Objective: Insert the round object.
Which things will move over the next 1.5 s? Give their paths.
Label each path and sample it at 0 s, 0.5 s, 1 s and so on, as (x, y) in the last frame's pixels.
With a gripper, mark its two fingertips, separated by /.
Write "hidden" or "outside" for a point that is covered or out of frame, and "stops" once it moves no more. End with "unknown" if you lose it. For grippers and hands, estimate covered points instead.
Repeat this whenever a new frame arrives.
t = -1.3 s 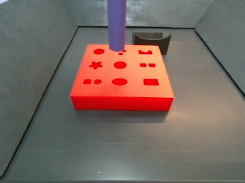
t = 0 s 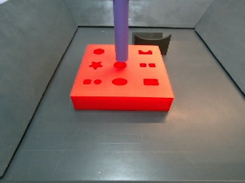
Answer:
purple cylindrical peg: (121, 28) (120, 36) (119, 44) (120, 52)
robot gripper: outside (110, 10)/(129, 9) (109, 20)/(127, 19) (110, 29)/(128, 28)

